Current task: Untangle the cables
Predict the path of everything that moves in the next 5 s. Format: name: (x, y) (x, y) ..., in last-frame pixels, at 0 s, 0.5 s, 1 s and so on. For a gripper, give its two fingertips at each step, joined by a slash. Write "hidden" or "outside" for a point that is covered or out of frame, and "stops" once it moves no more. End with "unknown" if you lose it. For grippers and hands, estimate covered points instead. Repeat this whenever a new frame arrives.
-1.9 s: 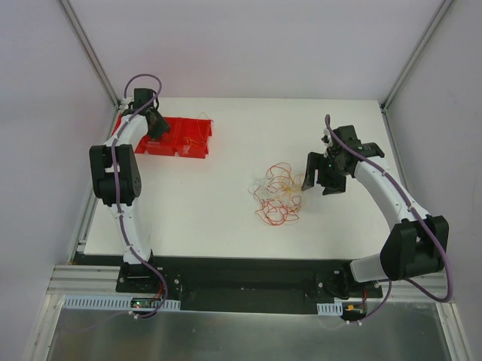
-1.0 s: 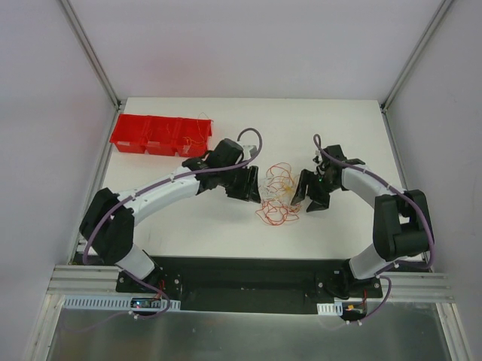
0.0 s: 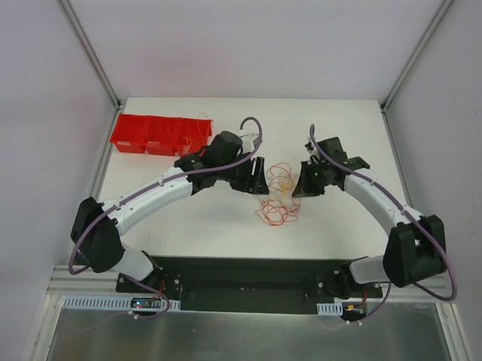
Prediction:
yellow cable: (285, 191) (286, 174) (287, 157) (288, 147) (277, 134) (267, 118) (260, 105) (236, 112) (216, 153) (206, 180) (209, 193)
robot's left gripper: (257, 188)/(269, 191) (277, 166)/(287, 174) (283, 142)/(293, 154) (305, 141)/(306, 143) (300, 122)/(301, 123) (289, 91)/(289, 91) (284, 74)/(285, 75) (256, 56)/(256, 57) (219, 108)/(220, 108) (216, 166)/(217, 166) (216, 185)/(222, 184)
robot's right gripper: (293, 195)/(293, 195) (290, 159)/(290, 159) (293, 133)/(293, 133) (295, 119)/(295, 119) (295, 139)/(308, 141) (268, 172)/(284, 166) (255, 169)/(269, 165) (292, 173)/(292, 173) (294, 187)/(306, 190) (295, 194)/(311, 196) (294, 200)/(310, 201)

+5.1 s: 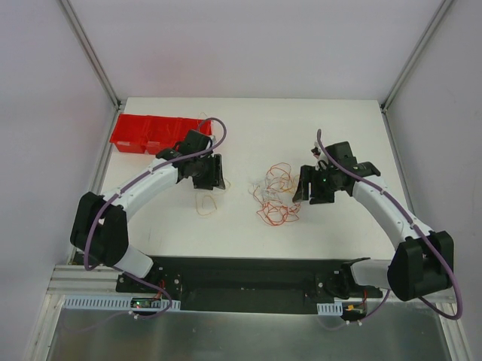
yellow cable: (212, 196) (212, 193) (212, 193) (212, 193) (208, 191) (202, 190) (192, 183) (191, 156) (191, 139) stops
robot's left gripper: (213, 188)/(224, 187) (202, 196)/(224, 196) (193, 215)/(211, 194) (204, 213)/(215, 189) (203, 207)/(213, 184) (203, 203)/(208, 194) (188, 179)/(188, 179) (180, 117)/(181, 116) (193, 134)/(194, 134) (177, 131)/(197, 126) (219, 182)/(236, 176)
robot's right gripper: (294, 200)/(309, 202) (294, 203)/(309, 205) (293, 198)/(309, 200) (295, 195)/(311, 196) (296, 199)/(312, 200) (297, 201)/(313, 201) (298, 201)/(314, 201) (299, 197)/(315, 198) (303, 200)/(320, 201) (299, 197)/(316, 198) (295, 198)/(310, 199)

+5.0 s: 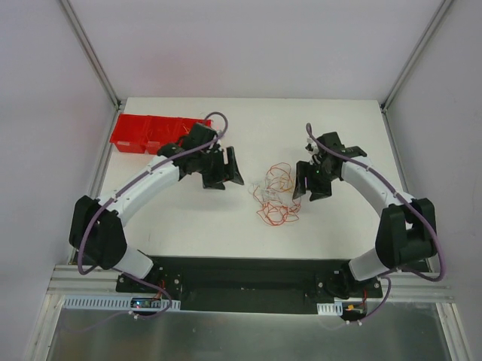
yellow cable: (291, 184) (291, 184) (289, 183) (284, 179) (279, 161) (266, 138) (246, 163) (246, 174) (253, 170) (250, 166) (244, 155)
robot's left gripper: (225, 186)/(243, 181) (248, 182)/(269, 177) (248, 182)/(269, 178) (257, 177)/(277, 173) (258, 179)/(277, 175) (242, 148)/(258, 156) (229, 150)/(248, 155) (243, 161)/(253, 163) (255, 152)/(256, 152) (256, 147)/(256, 147) (250, 139)/(251, 139)
robot's right gripper: (294, 197)/(309, 199) (285, 183)/(293, 185) (287, 184)/(287, 184) (285, 171)/(285, 171) (284, 151)/(284, 151) (282, 120)/(282, 120) (254, 153)/(254, 153) (252, 166)/(252, 166) (256, 169)/(259, 168) (251, 166)/(258, 164) (244, 161)/(252, 159)

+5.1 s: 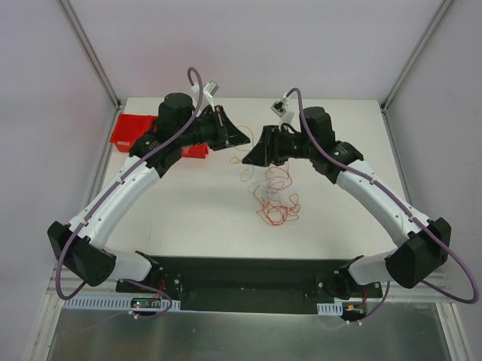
yellow cable: (243, 153) (241, 147) (243, 148) (233, 143) (216, 134) (203, 117) (198, 101) (188, 106) (189, 126) (192, 131) (194, 136)
robot's left gripper: (249, 139)/(250, 138) (245, 126)/(246, 126) (247, 125)/(248, 125) (217, 108)/(218, 108) (197, 87)/(198, 87) (192, 59)/(194, 59) (189, 46)/(190, 46) (181, 60)/(182, 60) (180, 82)/(180, 82) (185, 115)/(186, 115) (183, 134)/(184, 134)
robot's right gripper: (243, 160)/(252, 158) (260, 174)/(272, 173) (245, 177)/(255, 178) (259, 190)/(259, 190) (245, 176)/(255, 178) (282, 172)/(298, 175) (294, 186)/(311, 189) (295, 186)/(313, 190) (294, 180)/(311, 185) stops

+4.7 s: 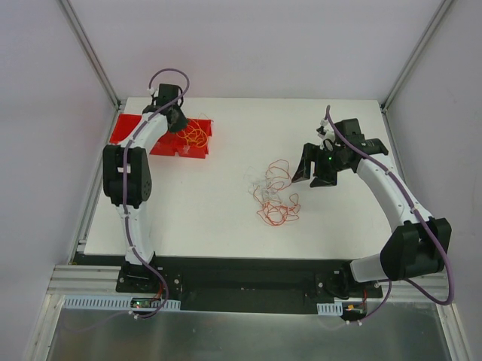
orange cable: (278, 198) (278, 198) (278, 198) (278, 198) (278, 198) (278, 198) (279, 198) (286, 199) (289, 200) (271, 199) (271, 199)
white cable: (263, 185) (263, 185) (263, 185) (263, 185) (263, 185) (263, 185) (262, 183) (247, 160) (227, 133) (229, 136) (230, 127)
white cable: (270, 192) (270, 192) (270, 192) (270, 192) (270, 192) (270, 192) (270, 191) (264, 185) (253, 178) (237, 177) (240, 168)
robot's left gripper: (183, 128)/(183, 127) (185, 140)/(186, 139) (181, 141)/(196, 136) (183, 128)/(200, 120) (233, 197)/(250, 196) (243, 178)/(257, 176) (251, 176)/(252, 176) (238, 116)/(239, 116) (214, 86)/(215, 86) (222, 93)/(224, 94) (227, 90)/(228, 91)
robot's right gripper: (294, 180)/(310, 185) (294, 180)/(310, 185) (293, 180)/(310, 184) (291, 186)/(307, 190) (282, 202)/(296, 205) (277, 206)/(282, 206) (279, 209)/(285, 210) (292, 207)/(302, 209) (292, 200)/(309, 202) (257, 147)/(273, 142) (236, 152)/(244, 150)

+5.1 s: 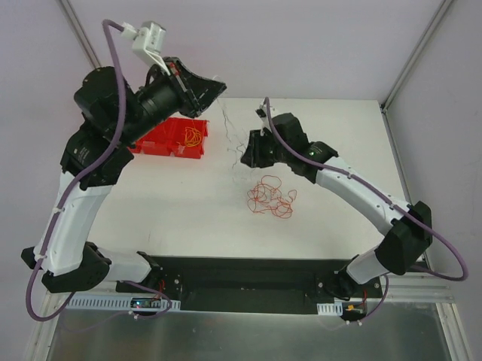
white cable: (230, 124) (168, 40) (192, 87) (139, 101) (122, 88) (125, 119) (124, 130) (125, 132) (126, 127) (129, 129) (127, 131)
white cable: (240, 166) (233, 208) stops
robot's left gripper: (224, 82)/(225, 83) (144, 20)/(145, 20) (177, 65)/(178, 64) (131, 69)/(132, 68) (103, 60)/(104, 59) (107, 88)/(108, 87) (113, 113)/(114, 113) (118, 126)/(119, 125) (113, 108)/(114, 107) (120, 129)/(121, 129) (116, 131)/(125, 120)
robot's right gripper: (242, 159)/(249, 158) (295, 192)/(296, 192) (291, 188)/(298, 188) (297, 194)/(304, 194) (304, 187)/(312, 187) (310, 186)/(317, 187) stops

